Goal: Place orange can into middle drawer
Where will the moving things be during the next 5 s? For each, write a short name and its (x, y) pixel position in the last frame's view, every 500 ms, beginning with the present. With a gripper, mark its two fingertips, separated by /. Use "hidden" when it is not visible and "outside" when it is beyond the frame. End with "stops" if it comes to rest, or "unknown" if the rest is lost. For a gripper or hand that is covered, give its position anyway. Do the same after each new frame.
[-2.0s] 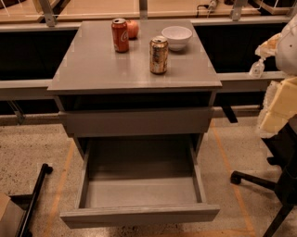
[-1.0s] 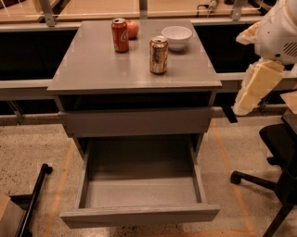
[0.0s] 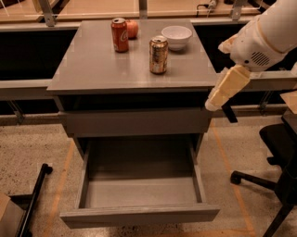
orange can: (159, 55) (159, 55) (159, 55) (159, 55) (159, 55) (159, 55) (159, 55) (158, 56) (158, 57) (165, 64) (170, 69)
robot gripper: (210, 106)/(220, 48) (189, 97)/(201, 45) (182, 94)/(197, 46) (176, 93)/(194, 49) (163, 91)/(183, 51) (156, 82)/(174, 45) (152, 71)/(168, 37) (148, 64)/(163, 36) (150, 62)/(162, 42) (156, 69)/(169, 46) (161, 76)/(174, 50)

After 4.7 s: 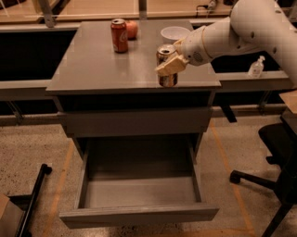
orange can: (167, 66) (171, 71) (171, 81) (167, 96) (164, 116) (161, 135) (157, 146) (154, 151) (151, 157) (148, 165) (148, 169)
robot gripper: (158, 71)/(171, 48) (162, 78)/(175, 52) (161, 88)/(174, 61) (158, 102)/(171, 77) (155, 122)/(168, 97) (153, 141)/(164, 116) (149, 151)/(161, 129) (147, 156)/(158, 135) (144, 163)/(153, 142) (141, 171)/(150, 150) (141, 174)/(150, 153)

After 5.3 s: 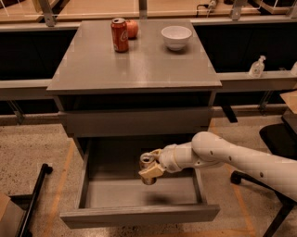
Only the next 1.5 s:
orange can: (148, 169) (146, 173) (147, 177) (149, 177)
robot gripper: (141, 174)/(149, 154) (140, 179)/(148, 159) (141, 182)/(148, 163) (142, 182)/(150, 163)

